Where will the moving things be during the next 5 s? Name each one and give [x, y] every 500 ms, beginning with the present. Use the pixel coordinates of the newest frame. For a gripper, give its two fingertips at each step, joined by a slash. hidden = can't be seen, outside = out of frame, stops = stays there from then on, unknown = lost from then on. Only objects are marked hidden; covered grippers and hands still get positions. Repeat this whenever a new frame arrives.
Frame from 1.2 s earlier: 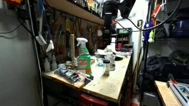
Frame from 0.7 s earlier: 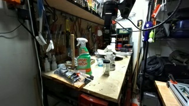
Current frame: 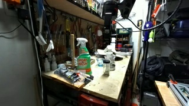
gripper: [108, 42]/[107, 40] [114, 43]/[112, 39] [114, 43]/[112, 39] [114, 43]/[112, 39] [114, 43]/[112, 39] [109, 42]/[106, 39] [92, 37]/[84, 33] [92, 42]/[87, 42] [90, 41]/[85, 42] [84, 45]/[79, 47] [85, 45]/[82, 46]

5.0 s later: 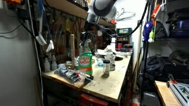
green spray bottle: [85, 59] [86, 57] [87, 55] [91, 47] [96, 37] [98, 40] [99, 44] [98, 48] [96, 50] stops
gripper: [85, 45]/[82, 46] [88, 46]/[88, 46] [87, 43]/[87, 43] [91, 36]/[91, 36] [97, 26]/[97, 26] [99, 30]/[99, 30] [99, 33]/[99, 33] [98, 40]/[98, 40] [98, 40]/[98, 40] [97, 42]/[94, 42] [101, 36]/[94, 38]

